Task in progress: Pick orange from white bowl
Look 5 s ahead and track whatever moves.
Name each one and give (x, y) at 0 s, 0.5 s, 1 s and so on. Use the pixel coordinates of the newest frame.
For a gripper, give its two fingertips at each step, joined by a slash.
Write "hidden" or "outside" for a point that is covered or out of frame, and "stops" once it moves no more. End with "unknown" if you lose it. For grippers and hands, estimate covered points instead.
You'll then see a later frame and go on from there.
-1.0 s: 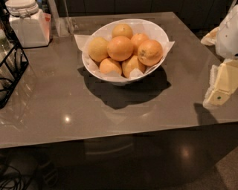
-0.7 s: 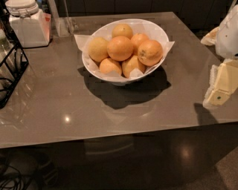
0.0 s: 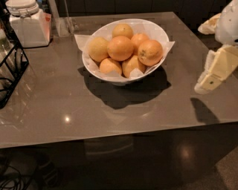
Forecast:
robot gripper with cream fingers: (199, 90)/(200, 29) (188, 79)/(190, 22) (178, 68)/(180, 14) (169, 60)/(173, 10) (163, 58)/(168, 11) (159, 57)/(165, 17) (155, 56)/(161, 23) (151, 57)/(158, 28) (148, 58)/(157, 33) (145, 60)/(153, 37) (144, 60)/(151, 40)

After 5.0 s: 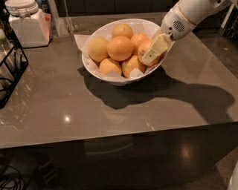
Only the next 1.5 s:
orange with dark blemish: (150, 53) (150, 53) (150, 54) (160, 37)
robot gripper with cream fingers: (144, 60)/(151, 40) (144, 61)/(150, 43) (144, 62)/(150, 45) (154, 48)/(160, 27)

